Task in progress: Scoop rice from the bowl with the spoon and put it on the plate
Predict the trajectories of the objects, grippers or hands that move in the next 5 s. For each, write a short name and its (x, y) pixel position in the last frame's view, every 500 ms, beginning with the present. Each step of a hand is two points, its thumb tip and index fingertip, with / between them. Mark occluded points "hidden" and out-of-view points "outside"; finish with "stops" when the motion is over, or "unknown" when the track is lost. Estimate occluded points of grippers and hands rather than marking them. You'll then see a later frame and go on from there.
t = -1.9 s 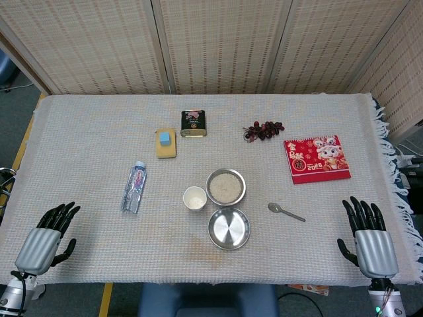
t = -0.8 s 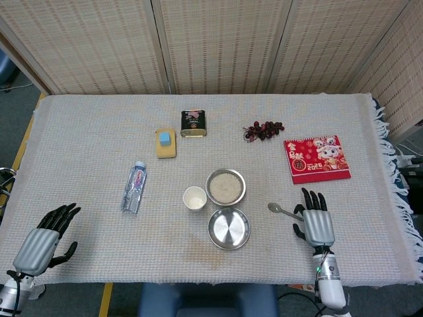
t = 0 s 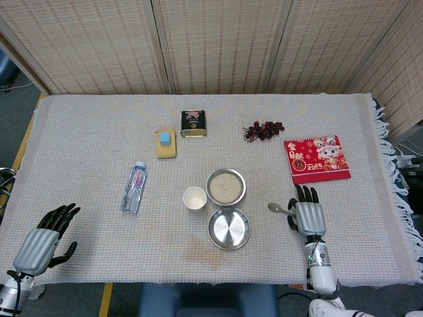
metal spoon: (286, 212) (285, 212) (285, 213) (285, 213) (285, 213) (288, 211) (288, 210) (285, 204) (269, 187) (242, 181) (235, 185)
right hand: (290, 216)/(290, 209) (287, 216)/(287, 210) (286, 216)/(286, 211) (287, 216)/(286, 211) (287, 214)/(287, 211) (290, 212)/(290, 209) (290, 211)/(290, 208) (287, 206)/(287, 202) (271, 190)/(270, 185) (243, 185)/(241, 180) (236, 188)/(233, 184)

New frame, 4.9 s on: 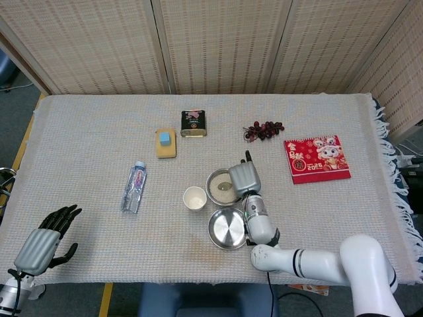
metal spoon: (236, 184) (233, 190) (235, 190) (237, 188) (231, 187) (208, 192) (202, 190) (206, 194) (205, 196) (206, 197) (218, 207)
right hand: (237, 187)/(234, 183) (233, 193)/(231, 189) (239, 192)/(237, 188) (241, 190)/(240, 185) (234, 190)/(233, 185) (211, 194)/(210, 190) (206, 192)/(204, 187) (207, 196)/(204, 192) (202, 199)/(195, 194) (200, 201)/(193, 197) (219, 209)/(215, 201)

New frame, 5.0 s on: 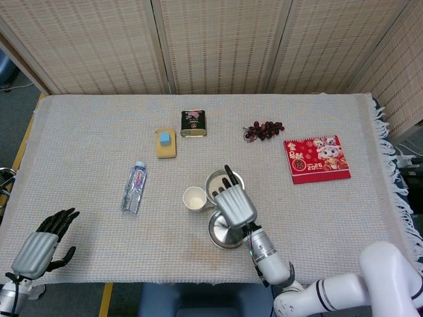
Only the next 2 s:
metal spoon: (218, 207) (241, 228) (236, 229) stops
left hand: (74, 247)/(79, 212) (77, 248)/(83, 214) (76, 249)/(82, 214) (75, 248)/(81, 213) (68, 241)/(70, 206)
right hand: (219, 209)/(215, 201) (247, 230)/(245, 225) (237, 230)/(232, 224) (239, 229)/(229, 207) (308, 233)/(307, 197)

